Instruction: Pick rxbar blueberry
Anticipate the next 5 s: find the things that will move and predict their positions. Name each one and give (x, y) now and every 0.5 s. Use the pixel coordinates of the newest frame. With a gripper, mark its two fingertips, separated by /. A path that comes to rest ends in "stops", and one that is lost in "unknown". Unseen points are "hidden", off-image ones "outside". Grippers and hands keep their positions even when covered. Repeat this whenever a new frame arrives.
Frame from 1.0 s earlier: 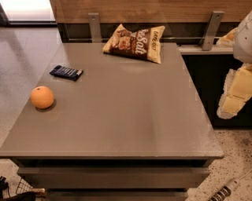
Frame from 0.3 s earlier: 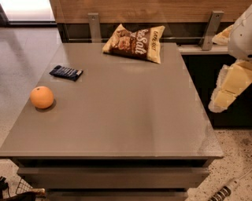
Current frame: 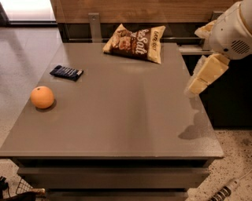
robot gripper: (188, 94)/(196, 33) (161, 83)/(175, 29) (141, 79)/(159, 32) (140, 79)/(158, 32) (125, 75)/(144, 32) (107, 74)/(127, 34) (93, 78)/(112, 41) (81, 81)/(100, 45) (74, 83)/(92, 46) (67, 87)/(85, 53) (63, 88)/(80, 56)

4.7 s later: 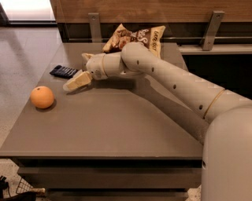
dark blue rxbar blueberry bar: (66, 73) (66, 73) (66, 73) (66, 73) (67, 73) (67, 73) (67, 73) (67, 73) (67, 73) (68, 70) (72, 62)
robot gripper: (65, 88)/(83, 55) (62, 87)/(79, 56) (59, 86)/(73, 61) (59, 83)/(70, 66) (62, 80)/(70, 67) (65, 77)/(70, 68) (65, 77)/(70, 68) (65, 77)/(70, 68) (65, 77)/(70, 68) (66, 75)/(71, 65) (71, 67)/(75, 56)

